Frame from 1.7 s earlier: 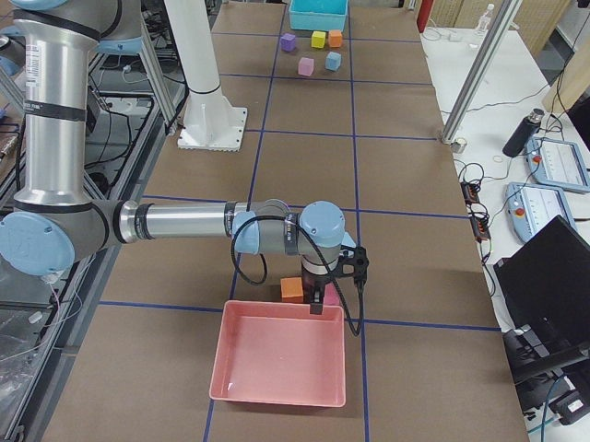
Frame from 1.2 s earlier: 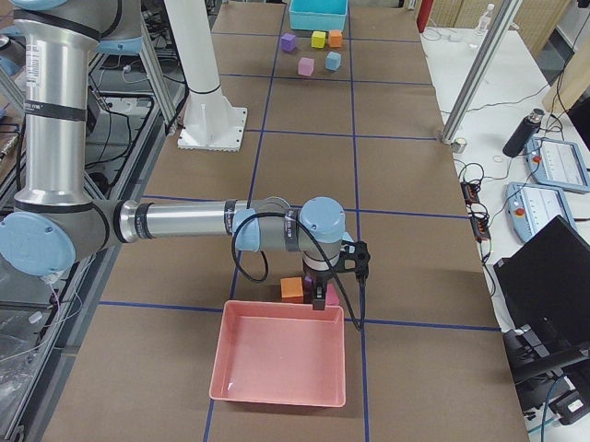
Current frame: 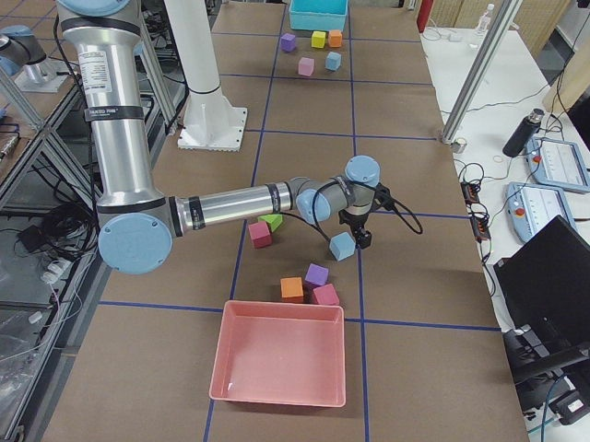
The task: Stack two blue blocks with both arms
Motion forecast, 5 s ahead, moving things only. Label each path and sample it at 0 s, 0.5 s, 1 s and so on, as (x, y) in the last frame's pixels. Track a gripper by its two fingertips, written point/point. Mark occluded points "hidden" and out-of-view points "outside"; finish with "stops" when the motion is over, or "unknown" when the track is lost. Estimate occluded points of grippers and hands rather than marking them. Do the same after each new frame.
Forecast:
light blue block: (342, 246) (342, 246) (342, 246) (342, 246) (342, 246) (348, 218) (355, 179) (335, 139) (326, 128) (320, 127) (316, 126)
robot's right gripper: (343, 225)/(358, 247) (341, 235)/(355, 256) (339, 232)/(353, 253) (335, 235)/(349, 255) (334, 243)/(344, 256) (348, 220)/(357, 232) (350, 173)/(354, 184) (333, 135)/(333, 144) (315, 121)/(315, 129) stops

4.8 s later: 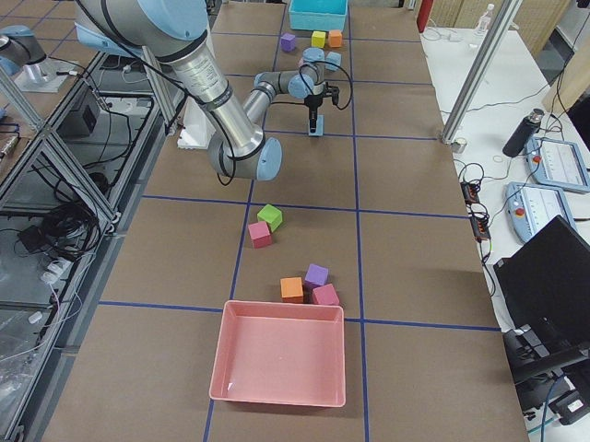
robot's left gripper: outside outside outside outside outside (342, 10)/(333, 16) (336, 27)/(326, 32) (332, 43)/(325, 50) (333, 49)/(327, 57) (335, 55)/(329, 63) (333, 61)/(327, 68)
robot's right gripper: (313, 125)/(313, 133) (314, 121)/(315, 133) (325, 99)/(326, 114) (340, 114)/(344, 129) (359, 163)/(368, 181) (347, 237)/(361, 261) (316, 282)/(325, 313) (309, 288)/(317, 320) stops

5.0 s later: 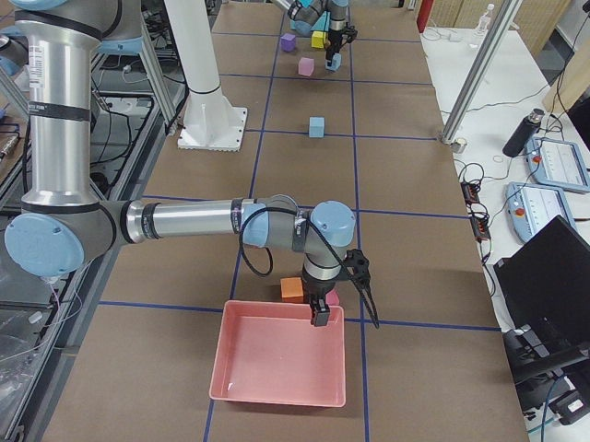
light blue block: (333, 61) (336, 63) (338, 67) (331, 85) (325, 97) (320, 106) (317, 113) stops
robot's left gripper: (333, 60)/(327, 68) (332, 65)/(327, 70) (339, 69)/(335, 73) (333, 86)/(330, 91) (318, 103)/(317, 111) (317, 110)/(317, 118) (314, 113)/(313, 121) (313, 115)/(312, 123) (313, 116)/(313, 124) (316, 115)/(314, 125) (318, 106)/(316, 118)

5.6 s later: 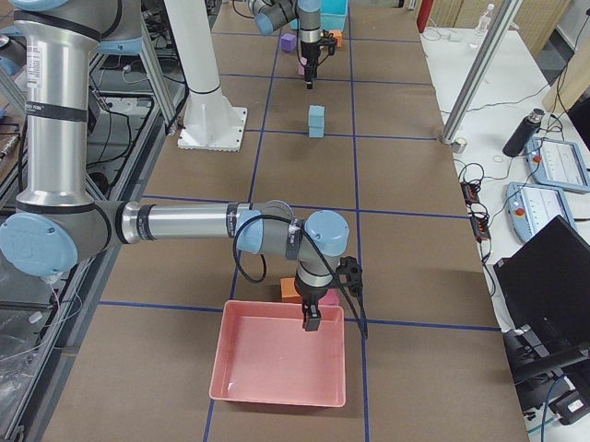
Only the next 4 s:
robot's left gripper: (312, 80)/(308, 90) (326, 48)/(319, 58) (335, 10)/(326, 18) outside/(319, 3) outside outside stops

